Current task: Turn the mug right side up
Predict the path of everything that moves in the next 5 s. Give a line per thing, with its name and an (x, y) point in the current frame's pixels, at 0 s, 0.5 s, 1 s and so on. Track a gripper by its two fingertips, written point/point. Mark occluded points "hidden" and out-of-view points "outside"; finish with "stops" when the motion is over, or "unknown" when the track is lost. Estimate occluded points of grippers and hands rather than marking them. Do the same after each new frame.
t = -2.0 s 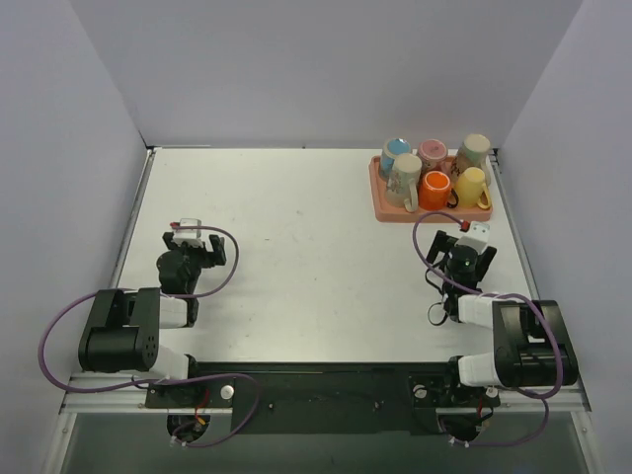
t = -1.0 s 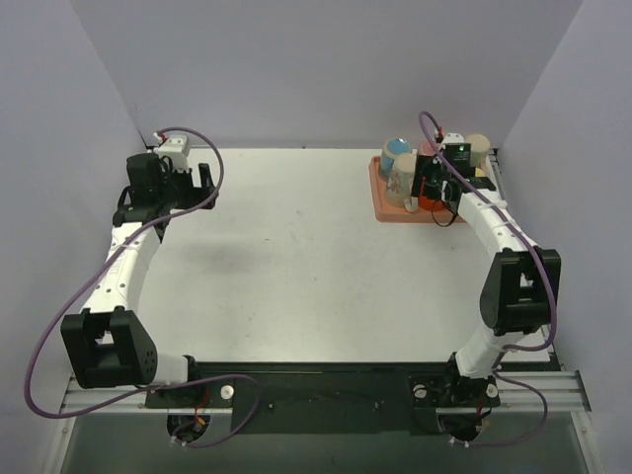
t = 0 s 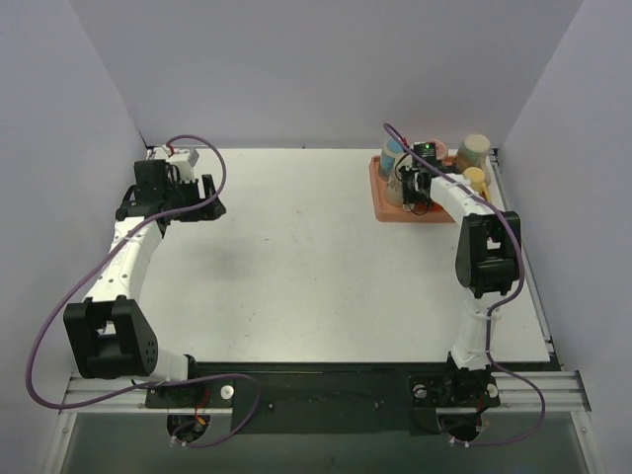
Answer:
cream floral mug: (403, 181) (399, 182) (396, 160) (346, 118) (309, 122) (283, 163) (196, 233) (174, 233) stops
robot's left gripper: (202, 210)/(225, 209) (209, 207)/(229, 207) (246, 187)/(258, 183) (272, 152)/(273, 140) (283, 143)/(279, 133) (269, 156)/(269, 156) (206, 229)/(206, 229) (183, 231)/(183, 231) (178, 227)/(188, 236) (178, 194)/(191, 209) (205, 179)/(218, 194)
robot's right gripper: (406, 201)/(411, 201) (402, 199)/(407, 199) (396, 179)/(402, 180) (343, 147)/(349, 147) (305, 151)/(309, 150) (293, 171)/(315, 175) (357, 203)/(391, 206) (411, 193)/(447, 198) (440, 199)/(465, 199) (448, 193)/(462, 188) (449, 201)/(457, 195)

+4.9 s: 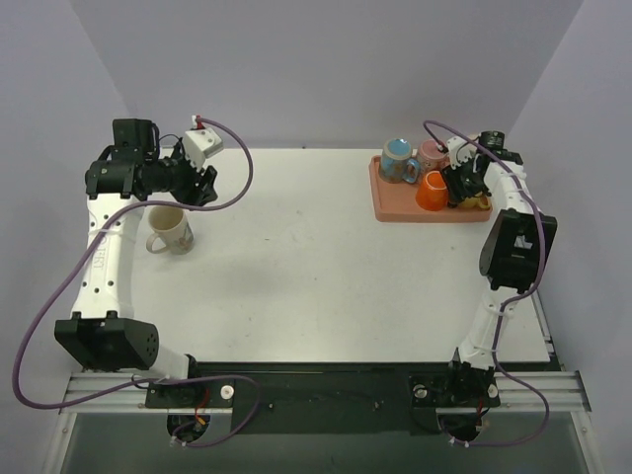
orange mug: (432, 191) (421, 190) (420, 188) (425, 176) (386, 151) (285, 150) (255, 168) (218, 226) (213, 240) stops
robot's left gripper: (204, 180)/(217, 196) (206, 180)/(220, 196) (210, 185)/(223, 200) (221, 192)/(236, 200) (256, 179)/(264, 178) (266, 168)/(267, 169) (263, 170)/(264, 170) (229, 236)/(231, 236) (225, 248)/(226, 248) (220, 238)/(237, 246) (221, 194)/(241, 205)
robot's right gripper: (450, 199)/(461, 193) (429, 205)/(437, 198) (432, 204)/(437, 201) (436, 204)/(440, 202) (381, 170)/(385, 169) (287, 182)/(290, 180) (279, 187)/(296, 181) (367, 194)/(400, 190) (376, 198)/(411, 193) (451, 195)/(487, 193) (479, 199)/(502, 190)

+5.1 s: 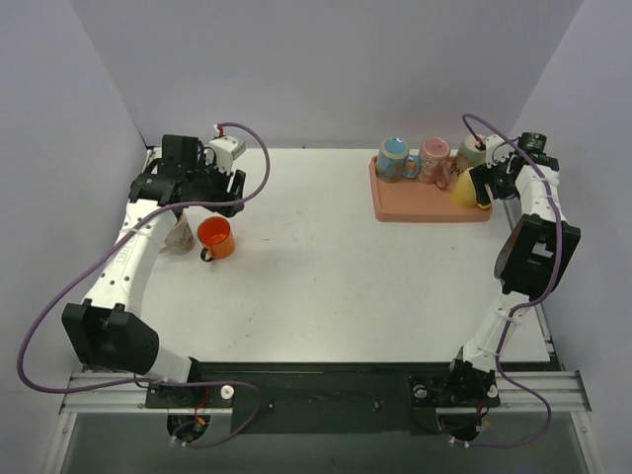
yellow mug: (469, 188) (469, 188) (464, 187) (445, 166) (409, 160) (371, 164) (342, 160) (317, 162) (286, 190) (249, 232) (244, 243)
robot's left gripper: (224, 196)/(243, 206) (226, 197)/(245, 205) (227, 197)/(246, 205) (237, 194)/(255, 203) (252, 195)/(269, 203) (290, 190)/(298, 190) (299, 176)/(302, 175) (301, 171)/(302, 171) (299, 180)/(299, 179) (262, 238)/(263, 239) (254, 254)/(255, 255)
robot's right gripper: (479, 201)/(500, 191) (476, 201)/(488, 195) (475, 199)/(479, 197) (458, 177)/(462, 175) (419, 175)/(423, 173) (380, 183)/(384, 181) (350, 177)/(354, 175) (315, 190)/(318, 188) (305, 198)/(317, 193) (343, 204)/(372, 198) (351, 205)/(382, 198)

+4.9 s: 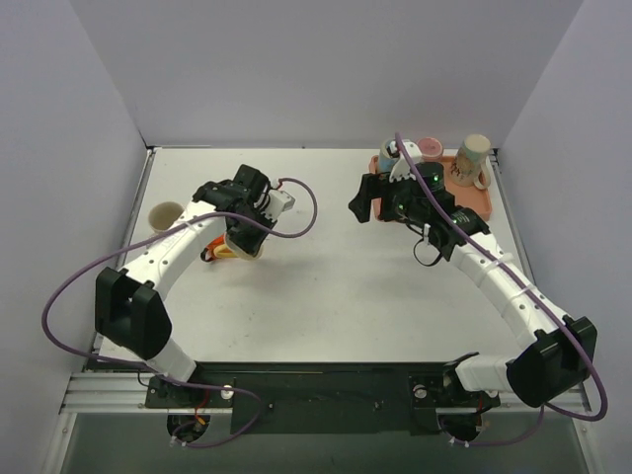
yellow mug: (244, 242) (244, 246) (249, 240) (253, 236) (254, 234) stops
pink patterned mug: (428, 159) (428, 159) (428, 159) (428, 159) (428, 159) (428, 159) (428, 159) (428, 159) (429, 160) (429, 172) (403, 137)
robot's left gripper: (253, 253)/(255, 254) (252, 257)/(254, 258) (255, 250)/(256, 251) (258, 244)/(262, 248) (266, 239)/(266, 239) (269, 242)/(269, 242) (262, 235)/(274, 244) (256, 200)/(271, 211) (253, 196)/(268, 205) (264, 196)/(280, 205) (285, 192)/(296, 196)
robot's right gripper: (350, 205)/(381, 197) (366, 207)/(399, 201) (376, 214)/(410, 207) (380, 213)/(414, 207) (382, 212)/(416, 206) (390, 210)/(425, 205) (428, 187)/(458, 189) (428, 181)/(449, 179) (433, 180)/(437, 180) (446, 188)/(451, 187) (405, 160)/(411, 159)

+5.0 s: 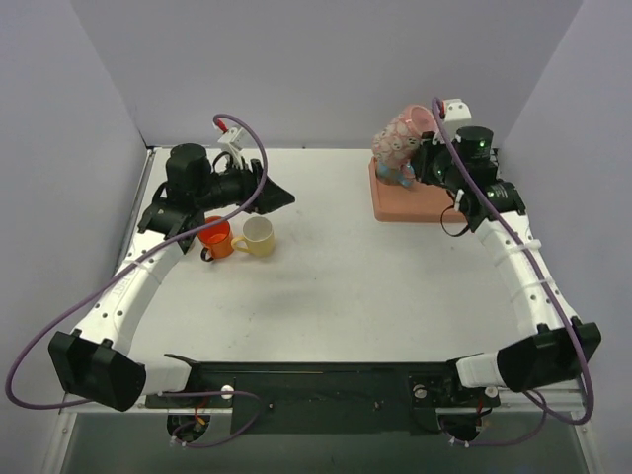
pink patterned mug: (404, 137) (317, 147) (294, 155) (225, 226) (170, 282) (162, 290) stops
blue butterfly mug: (393, 162) (393, 162) (393, 162) (393, 162) hidden (393, 162) (393, 162) (393, 162) (396, 164) (385, 131) (299, 156)
robot's left gripper: (283, 193)/(295, 197) (287, 172)/(291, 179) (287, 172)/(287, 172) (229, 234)/(230, 234) (169, 299)/(170, 299) (167, 295)/(168, 296) (156, 267)/(173, 280) (173, 211)/(195, 226) (180, 198)/(203, 211) (221, 188)/(241, 199) (260, 178)/(269, 196)
robot's right gripper: (412, 160)/(418, 159) (320, 172)/(324, 170) (298, 183)/(301, 182) (328, 203)/(356, 191) (345, 201)/(376, 188) (369, 207)/(401, 197) (408, 186)/(434, 178) (403, 171)/(420, 163) (403, 174)/(407, 172) (406, 149)/(412, 146) (307, 176)/(312, 171)

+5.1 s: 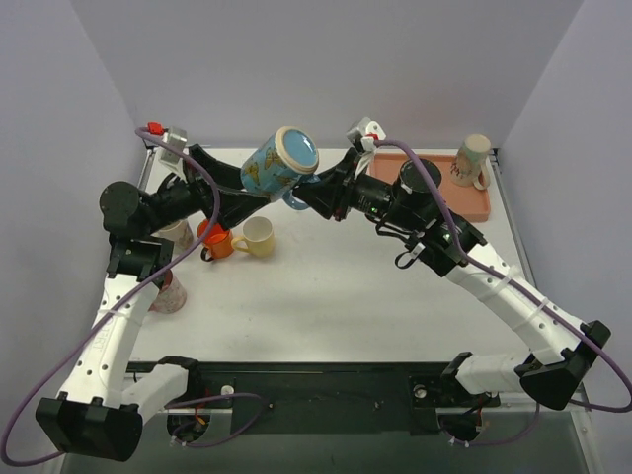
blue butterfly mug: (279, 164) (273, 165) (246, 218) (214, 276) stops
green and cream coral mug: (471, 160) (471, 160) (471, 160) (471, 160) (471, 160) (471, 160) (471, 160) (465, 163) (452, 161) (409, 130) (332, 136)
robot's left gripper: (260, 176)/(268, 196) (262, 193)/(262, 193) (244, 229)/(245, 230) (223, 281)/(223, 281) (220, 284)/(224, 285) (209, 245)/(230, 257) (210, 213)/(234, 228) (209, 208)/(232, 223) (214, 208)/(238, 223) (248, 192)/(269, 206) (271, 178)/(280, 190)
robot's right gripper: (295, 187)/(299, 182) (284, 192)/(288, 187) (292, 231)/(315, 213) (320, 239)/(347, 222) (354, 220)/(386, 207) (451, 181)/(479, 183) (468, 177)/(493, 174) (470, 175)/(478, 174) (456, 183)/(462, 182) (414, 144)/(419, 143) (330, 167)/(334, 164)

